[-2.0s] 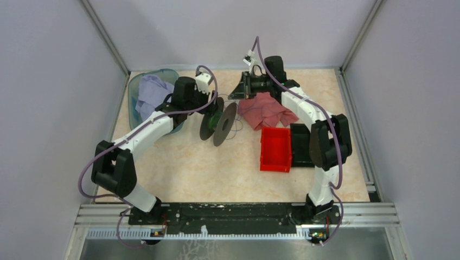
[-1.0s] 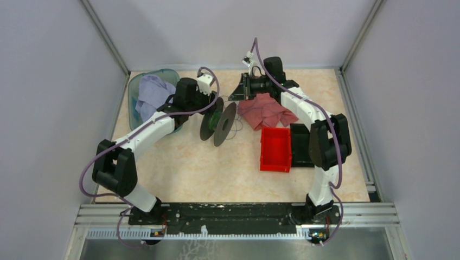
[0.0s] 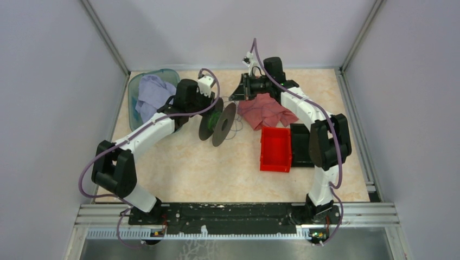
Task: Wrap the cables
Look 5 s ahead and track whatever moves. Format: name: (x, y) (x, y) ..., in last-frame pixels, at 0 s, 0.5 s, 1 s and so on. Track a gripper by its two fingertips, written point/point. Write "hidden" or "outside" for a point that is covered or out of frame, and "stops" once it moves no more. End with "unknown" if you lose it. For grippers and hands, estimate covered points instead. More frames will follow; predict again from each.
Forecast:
black spool with green core: (217, 122) (216, 123) (216, 123) (209, 116) (201, 99) (203, 102) (201, 101) (197, 96) (192, 96) stops
robot's left gripper: (210, 105)/(215, 107) (213, 108)/(213, 108) (213, 108)/(213, 108) (206, 101)/(206, 101) (194, 82)/(194, 82) (197, 85)/(197, 85) (196, 84)/(196, 84) (188, 79)/(188, 79) (183, 81)/(183, 81) stops
robot's right gripper: (229, 99)/(229, 99) (233, 100)/(233, 100) (234, 100)/(234, 100) (240, 97)/(248, 93) (240, 96)/(247, 89) (227, 107)/(233, 103) (220, 108)/(223, 106) (224, 112)/(224, 112) (240, 102)/(240, 102) (244, 110)/(244, 110) (245, 110)/(245, 110)

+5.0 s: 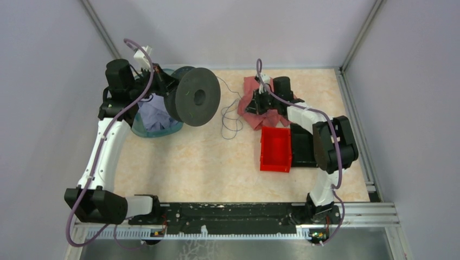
black spool with green core: (193, 96) (194, 87) (192, 78) (192, 84) (191, 89) (191, 95) (195, 101) (199, 108) (203, 114) (205, 119) (197, 114)
thin blue cable: (231, 113) (231, 114) (230, 118) (230, 120) (229, 121) (229, 123) (230, 120) stops
robot's left gripper: (181, 80)/(181, 80) (181, 74)/(181, 74) (177, 68)/(177, 68) (167, 71)/(167, 71) (172, 79)/(172, 79) (182, 83)/(182, 83) (185, 89)/(185, 89) (194, 94)/(194, 94) (202, 100)/(202, 100) (200, 104)/(200, 104) (194, 99)/(194, 99)
robot's right gripper: (244, 110)/(244, 110) (238, 117)/(238, 117) (232, 124)/(232, 124) (219, 139)/(219, 139) (210, 133)/(210, 133) (209, 116)/(209, 116) (214, 98)/(214, 98) (217, 87)/(217, 87) (224, 83)/(224, 83) (233, 97)/(237, 94) (241, 91)/(249, 86)

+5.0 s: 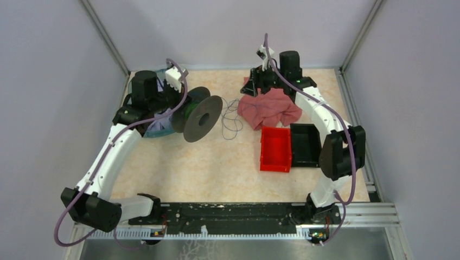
black spool with green core: (197, 114) (200, 106) (204, 106) (206, 102) (204, 89) (202, 83) (201, 77) (194, 74) (183, 71) (172, 71) (172, 80)
thin blue cable: (231, 118) (231, 119) (231, 120) (231, 122) (229, 121) (229, 120) (229, 120) (229, 119) (229, 116) (220, 121) (220, 125)
robot's left gripper: (194, 99)/(194, 99) (196, 89)/(196, 89) (199, 89)/(199, 89) (201, 83)/(201, 83) (193, 70)/(193, 70) (186, 64)/(186, 64) (186, 63)/(186, 63) (184, 62)/(184, 62) (167, 61)/(167, 61) (156, 62)/(156, 62) (157, 70)/(157, 70)
robot's right gripper: (241, 91)/(249, 86) (241, 97)/(249, 91) (237, 108)/(243, 104) (233, 120)/(237, 116) (232, 126)/(235, 121) (227, 127)/(231, 120) (223, 132)/(227, 126) (219, 129)/(220, 128) (224, 133)/(224, 133) (227, 148)/(227, 148) (220, 143)/(220, 143)

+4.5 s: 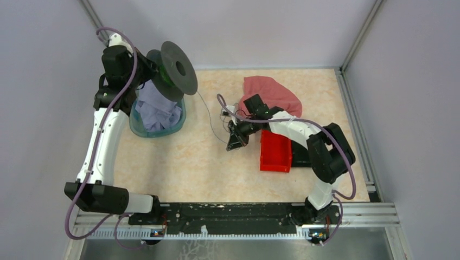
black spool with green core: (172, 71) (172, 80) (183, 91) (192, 101) (199, 108) (205, 114) (207, 116) (207, 113) (203, 108) (201, 104) (197, 96)
thin blue cable: (220, 121) (220, 125) (225, 125) (231, 124) (230, 120) (234, 117) (237, 116) (239, 120) (239, 121) (239, 122) (234, 126)
robot's left gripper: (155, 63)/(155, 63) (158, 70)/(158, 70) (170, 81)/(170, 81) (184, 88)/(184, 88) (194, 94)/(194, 94) (200, 100)/(200, 100) (203, 103)/(203, 103) (201, 98)/(201, 98) (196, 92)/(196, 92) (188, 90)/(188, 90) (185, 85)/(185, 85)
robot's right gripper: (227, 149)/(227, 149) (219, 141)/(219, 141) (214, 116)/(214, 116) (211, 95)/(211, 95) (213, 86)/(213, 86) (224, 74)/(224, 74) (235, 86)/(235, 86) (240, 100)/(240, 100) (238, 111)/(238, 111) (233, 119)/(233, 119) (231, 124)/(231, 124)

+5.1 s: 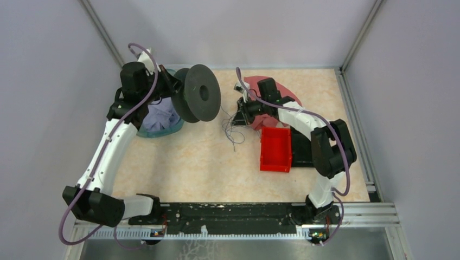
black spool with green core: (195, 93) (194, 78) (192, 65) (195, 63) (197, 63) (197, 63) (198, 64) (198, 64) (186, 64) (187, 80) (195, 88)
thin blue cable: (232, 128) (230, 124) (229, 121) (230, 122) (228, 121) (229, 121) (230, 123) (229, 123) (225, 128) (216, 133) (212, 130)
robot's left gripper: (183, 82)/(183, 82) (180, 66)/(180, 66) (174, 48)/(174, 48) (178, 47)/(178, 47) (179, 47)/(179, 47) (179, 47)/(179, 47) (180, 49)/(180, 49) (180, 50)/(180, 50) (169, 52)/(169, 52) (173, 69)/(173, 69) (183, 76)/(183, 76)
robot's right gripper: (231, 124)/(231, 124) (233, 118)/(236, 114) (232, 112)/(237, 105) (229, 111)/(232, 106) (226, 130)/(230, 125) (224, 128)/(229, 124) (226, 114)/(231, 106) (226, 109)/(227, 107) (217, 128)/(217, 128) (208, 127)/(208, 127) (205, 109)/(205, 109)

